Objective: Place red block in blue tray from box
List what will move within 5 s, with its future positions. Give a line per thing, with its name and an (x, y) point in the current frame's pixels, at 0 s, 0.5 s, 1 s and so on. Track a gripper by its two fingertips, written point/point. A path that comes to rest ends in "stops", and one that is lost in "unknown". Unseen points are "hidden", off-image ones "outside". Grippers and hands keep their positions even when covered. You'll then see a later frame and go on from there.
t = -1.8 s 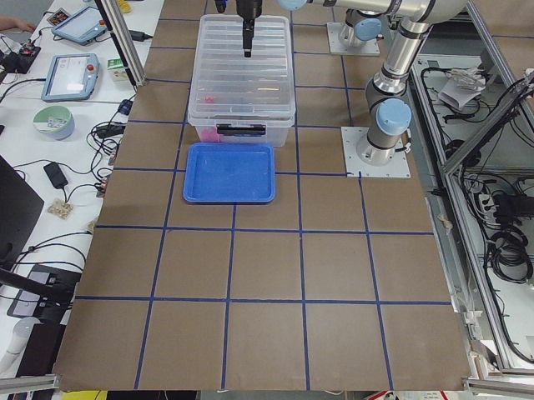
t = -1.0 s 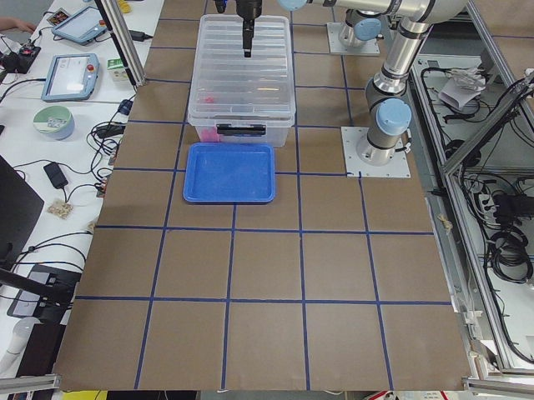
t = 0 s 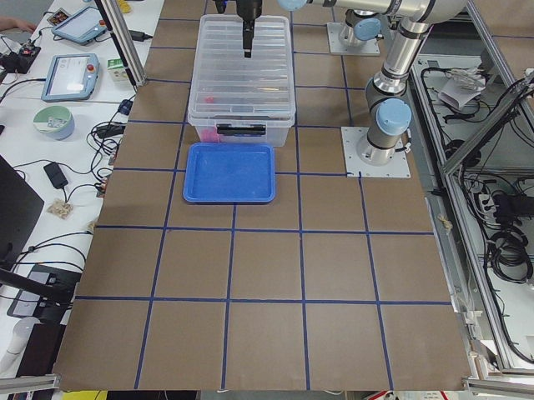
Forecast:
clear plastic box lid: (243, 67) (243, 56) (244, 45) (244, 39) (244, 36) stops
robot's left gripper: (248, 58)/(249, 41) (248, 58)/(249, 42) (248, 58)/(249, 42) (248, 58)/(249, 42) (248, 58)/(249, 42) (248, 62)/(249, 46) (242, 82)/(246, 66) (246, 105)/(250, 89) (251, 120)/(252, 103) (252, 125)/(254, 109) (253, 131)/(254, 115)
robot's right gripper: (244, 20)/(244, 8) (244, 20)/(243, 6) (244, 10)/outside (244, 2)/outside outside outside outside outside stops

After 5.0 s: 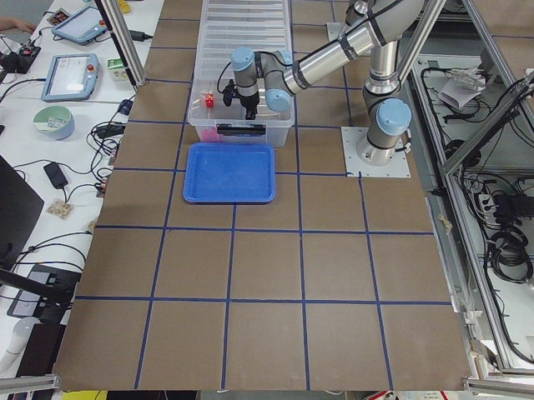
clear plastic box lid: (244, 33) (244, 33) (244, 33) (244, 33) (244, 33) (244, 33) (244, 33) (244, 33) (244, 34) (244, 36) (244, 48)
red block: hidden hidden hidden hidden (240, 113) (234, 101) (231, 127) (229, 165) (232, 175) (237, 178) (238, 178)
robot's left gripper: (252, 131)/(254, 115) (255, 134)/(257, 118) (255, 135)/(256, 121) (252, 131)/(253, 125) (246, 119)/(247, 113) (240, 100)/(241, 94) (233, 142)/(234, 135) (233, 177)/(234, 170) (238, 179)/(239, 172) (236, 178)/(239, 159) (233, 144)/(237, 124)
robot's right gripper: outside outside outside outside outside outside outside outside outside outside (245, 8)/outside

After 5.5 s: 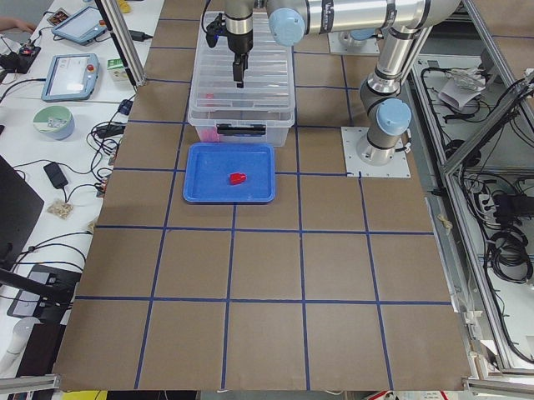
robot's left gripper: (240, 91)/(244, 73) (248, 66)/(252, 50) stops
robot's right gripper: (244, 15)/(245, 5) (242, 16)/(243, 5) outside outside stops

